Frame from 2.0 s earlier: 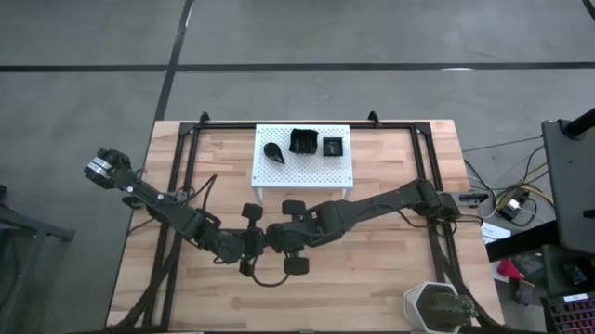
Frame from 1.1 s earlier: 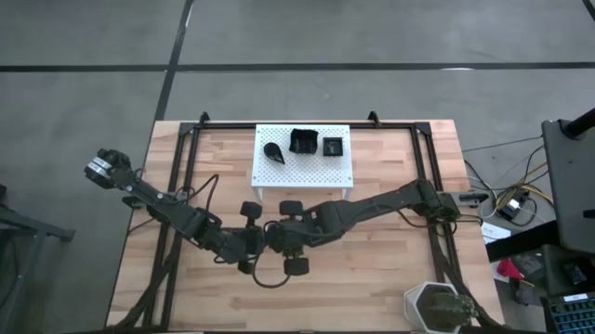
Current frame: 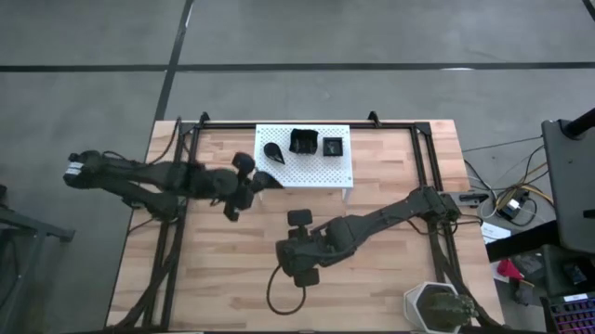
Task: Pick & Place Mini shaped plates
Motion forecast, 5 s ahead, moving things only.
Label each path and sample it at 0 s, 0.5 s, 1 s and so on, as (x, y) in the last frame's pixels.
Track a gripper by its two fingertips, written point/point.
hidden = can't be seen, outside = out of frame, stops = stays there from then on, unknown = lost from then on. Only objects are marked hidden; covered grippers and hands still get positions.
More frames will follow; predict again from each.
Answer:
black teardrop plate: (267, 181) (268, 160) (278, 154) (278, 154) (277, 155) (277, 155) (277, 155) (275, 149) stops
black wavy rectangular plate: (304, 141) (304, 141) (304, 141) (304, 141) (304, 141) (304, 141) (304, 141) (308, 128) stops
robot's left gripper: (262, 187)/(262, 187) (260, 166)/(260, 166) (266, 156)/(266, 156) (271, 157)/(271, 157) (271, 154)/(271, 156) (271, 152)/(270, 160) (264, 153)/(263, 160) stops

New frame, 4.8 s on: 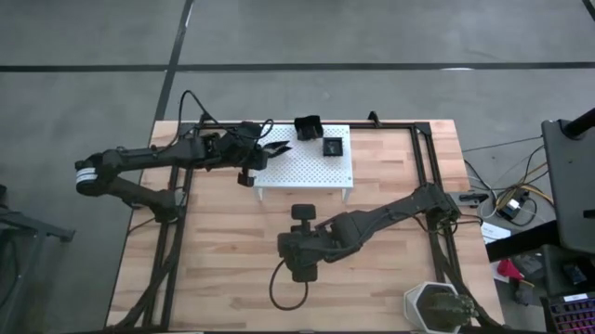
robot's left gripper: (267, 152)/(267, 153) (262, 148)/(261, 153) (255, 165)/(255, 165) (240, 170)/(240, 170) (234, 174)/(234, 174) (236, 184)/(236, 184) stops
robot's right gripper: (287, 242)/(287, 239) (288, 243)/(288, 240) (288, 245)/(288, 245) (301, 238)/(301, 238) (329, 228)/(329, 228) (359, 206)/(359, 206) (376, 198)/(376, 198) stops

